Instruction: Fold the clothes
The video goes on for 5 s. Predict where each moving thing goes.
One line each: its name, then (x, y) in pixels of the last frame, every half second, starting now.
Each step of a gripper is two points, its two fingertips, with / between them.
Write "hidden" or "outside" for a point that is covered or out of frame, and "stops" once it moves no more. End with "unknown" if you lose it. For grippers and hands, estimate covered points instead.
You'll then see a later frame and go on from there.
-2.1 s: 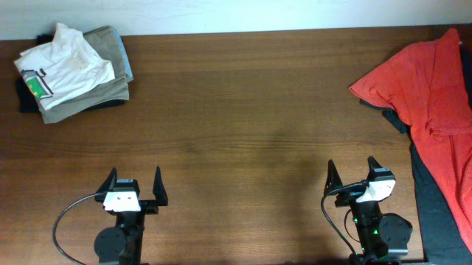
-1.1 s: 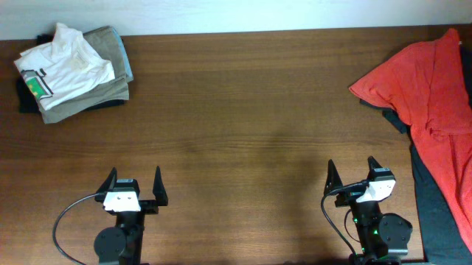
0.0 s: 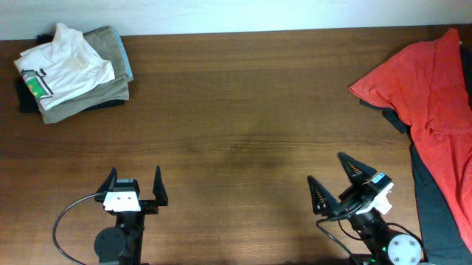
red soccer T-shirt: (438, 115) (438, 115) (438, 115) (438, 115) (438, 115) (438, 115) (438, 115) (438, 115) (437, 114) (414, 118) (339, 132)
robot's right gripper: (310, 176)/(339, 153) (372, 101)/(416, 110) (435, 105)/outside (431, 130)/(462, 143) (427, 128)/(453, 138) (428, 130)/(449, 138) (433, 129)/(446, 134) (429, 125)/(444, 131) (437, 127)/(437, 127) (435, 59)/(435, 59) (229, 77)/(229, 77)

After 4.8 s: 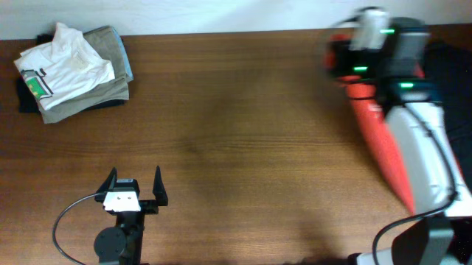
red soccer T-shirt: (395, 121) (290, 142) (277, 146) (269, 149) stops
robot's left gripper: (115, 170)/(155, 168) (115, 170)/(155, 168) (115, 170)/(155, 168) (115, 170)/(155, 168) (111, 171)/(151, 168) (135, 157)/(177, 171) (150, 133)/(185, 149) (179, 169)/(212, 177) (179, 182)/(212, 186) (181, 187)/(205, 190) (178, 190)/(202, 192)
robot's right gripper: (320, 46)/(320, 46) (179, 114)/(179, 114) (172, 117)/(200, 99) (289, 96)/(321, 102) (338, 120)/(374, 138) (357, 147)/(394, 169) (339, 135)/(373, 156) (337, 131)/(370, 152) stops

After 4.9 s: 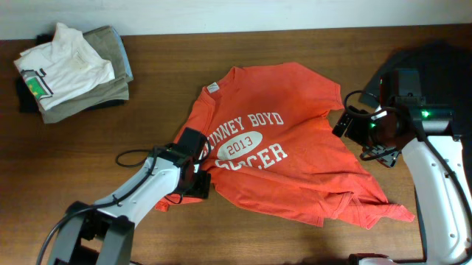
red soccer T-shirt: (269, 149) (269, 149) (249, 150) (230, 151) (192, 157) (187, 158) (193, 146) (204, 126) (215, 106) (213, 104) (211, 105)
robot's left gripper: (178, 189)/(202, 191) (188, 186)/(192, 186) (182, 160)/(182, 160) (81, 140)/(81, 140) (45, 162)/(45, 162) (54, 164)/(54, 164) (54, 163)/(54, 163) (54, 163)/(54, 163) (62, 160)/(62, 160) (91, 146)/(91, 146) (93, 150)/(93, 150)
robot's right gripper: (336, 130)/(370, 151) (337, 130)/(371, 151) (337, 131)/(371, 152) (335, 144)/(369, 165) (289, 150)/(323, 161) (286, 165)/(319, 172) (293, 176)/(319, 179) (302, 176)/(302, 176) (361, 47)/(366, 50) (339, 65)/(372, 82) (272, 115)/(300, 123)

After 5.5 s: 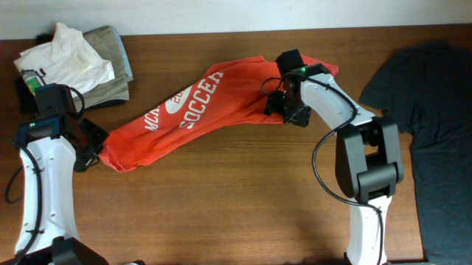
red soccer T-shirt: (212, 105) (212, 105) (213, 107) (215, 120) (234, 187) (243, 188) (237, 157) (233, 146) (231, 142) stops
robot's left gripper: (95, 152)/(95, 152) (95, 152)/(95, 152) (96, 152)/(96, 152) (85, 129)/(85, 129) (0, 194)/(0, 194) outside (99, 41)/(99, 41) (160, 62)/(161, 61) (127, 60)/(154, 47) (171, 88)/(197, 77) (165, 80)/(186, 69)
robot's right gripper: (269, 114)/(293, 122) (275, 118)/(289, 122) (286, 124)/(287, 124) (339, 93)/(339, 93) (433, 126)/(434, 126) outside (350, 38)/(351, 38) (352, 54)/(352, 55) (343, 49)/(372, 65) (328, 57)/(356, 73) (327, 62)/(355, 77)

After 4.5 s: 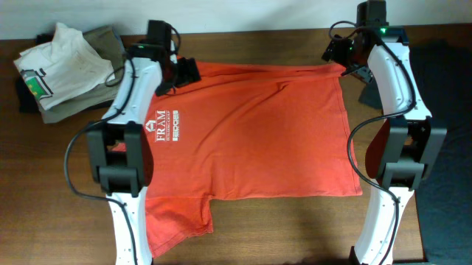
robot's left gripper: (171, 88)/(197, 77) (165, 80)/(186, 69) (169, 79)/(182, 71) (175, 78)/(177, 77) (173, 63)/(173, 63) (158, 78)/(158, 78) (156, 79)/(156, 79) (156, 80)/(156, 80) (155, 80)/(155, 80) (151, 75)/(151, 75) (145, 76)/(145, 76)
robot's right gripper: (328, 57)/(356, 73) (327, 62)/(355, 77) (326, 63)/(355, 78) (326, 63)/(355, 78) (329, 60)/(358, 75) (328, 53)/(356, 67) (315, 51)/(340, 62) (314, 54)/(334, 62) (327, 58)/(331, 59) (336, 65)/(336, 65) (365, 40)/(365, 40)

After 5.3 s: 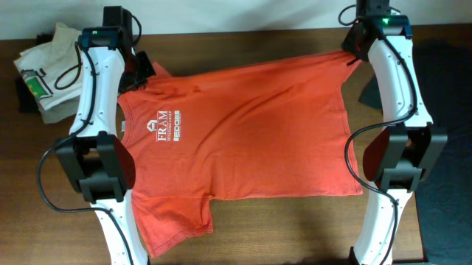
red soccer T-shirt: (233, 142) (232, 148) (230, 153) (229, 158) (229, 158) (229, 158) (229, 158) (227, 158) stops
robot's left gripper: (142, 85)/(142, 85) (132, 96)/(132, 96) (140, 134)/(140, 134) (144, 153)/(144, 153) (136, 154)/(152, 148) (156, 131)/(156, 131) (157, 145)/(157, 145) (137, 147)/(137, 147) (123, 127)/(123, 127) (137, 135)/(137, 135) (147, 149)/(147, 149)
robot's right gripper: (365, 50)/(365, 50) (365, 66)/(365, 66) (363, 92)/(363, 92) (359, 112)/(360, 112) (342, 108)/(367, 116) (331, 119)/(331, 119) (326, 130)/(326, 130) (337, 126)/(337, 126) (356, 108)/(357, 108) (320, 140)/(320, 140) (325, 142)/(325, 142)

